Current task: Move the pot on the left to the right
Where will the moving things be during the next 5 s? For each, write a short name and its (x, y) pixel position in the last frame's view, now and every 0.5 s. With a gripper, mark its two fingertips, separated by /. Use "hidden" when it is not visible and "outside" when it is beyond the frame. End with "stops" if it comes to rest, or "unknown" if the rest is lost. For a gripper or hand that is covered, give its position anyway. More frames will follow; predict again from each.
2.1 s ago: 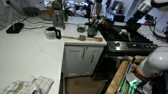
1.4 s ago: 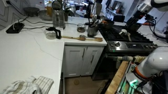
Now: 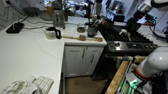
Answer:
gripper: (128, 28)/(124, 28) (128, 28)/(124, 28) (126, 26)/(123, 26) (121, 22)/(117, 21) (119, 19)/(114, 17) (119, 19)/(113, 16) (119, 22)/(114, 18) (118, 24)/(113, 20) (117, 25)/(112, 21) (115, 26)/(112, 23) (113, 26)/(112, 26)

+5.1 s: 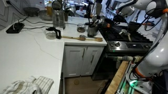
dark pot with orange handles: (108, 24) (108, 23) (110, 20) (115, 17) (121, 17) (127, 18) (131, 17) (132, 17) (134, 20) (139, 25) (142, 28)
gripper: (113, 26)/(112, 26) (113, 26)/(113, 26) (115, 22)/(114, 22) (120, 19)/(120, 19) (126, 19)/(126, 19) (132, 21)/(132, 20) (138, 20)/(137, 20) (138, 20)/(138, 20) (139, 22)/(139, 22) (146, 27)/(146, 27) (149, 30)/(149, 30)

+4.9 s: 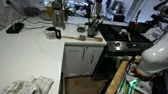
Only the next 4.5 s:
dark pot with orange handles: (142, 28) (142, 30) (142, 30) (141, 31) stops
gripper: (149, 30)/(148, 29) (149, 32)/(149, 32) (149, 33)/(149, 33) (148, 33)/(147, 33) (151, 32)/(147, 30) (153, 29)/(146, 26) (151, 26)/(144, 23) (149, 24)/(142, 22) (145, 24)/(140, 22) (144, 25)/(139, 23)

